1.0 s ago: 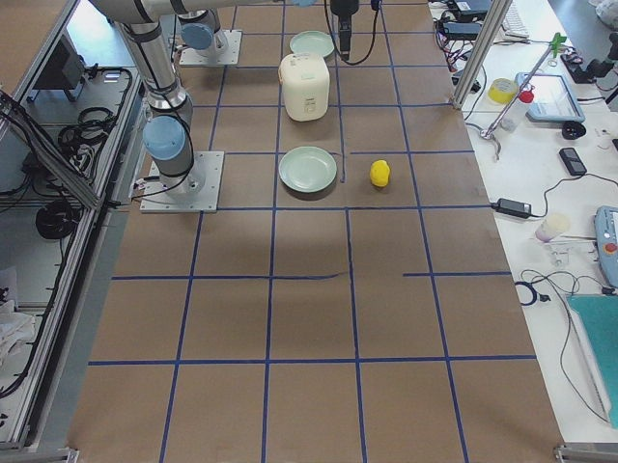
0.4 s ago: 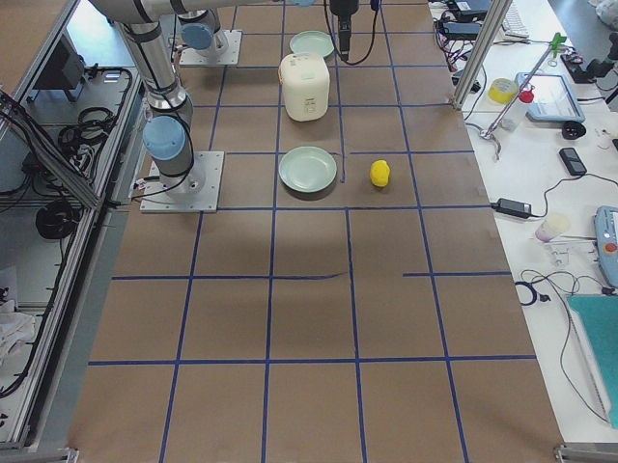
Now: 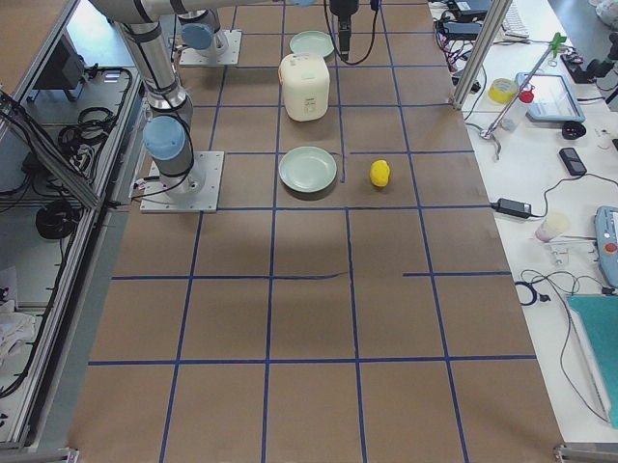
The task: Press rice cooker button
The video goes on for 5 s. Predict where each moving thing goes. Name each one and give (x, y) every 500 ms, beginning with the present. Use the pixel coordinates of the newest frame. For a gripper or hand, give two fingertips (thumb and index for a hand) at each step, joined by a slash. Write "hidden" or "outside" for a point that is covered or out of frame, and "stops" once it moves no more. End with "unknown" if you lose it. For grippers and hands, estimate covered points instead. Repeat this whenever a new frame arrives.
cream rice cooker: (304, 86) (304, 86) (304, 86) (304, 86) (304, 86) (304, 86) (304, 86) (304, 86) (304, 86) (304, 83) (303, 72)
black robot gripper: (344, 60)/(347, 60) (343, 60)/(346, 60) (342, 59)/(345, 59) (334, 55)/(337, 55) (324, 61)/(327, 61) (314, 67)/(317, 67) (306, 73)/(309, 73) (306, 75)/(309, 75) (307, 76)/(310, 76) (328, 66)/(331, 66) (344, 65)/(347, 65)
human hand on the left: outside outside outside outside outside outside outside outside outside (55, 8)/(60, 11) (24, 20)/(32, 26)
human hand on the right: outside outside outside outside outside outside outside outside outside (118, 44)/(113, 52) (103, 75)/(97, 83)

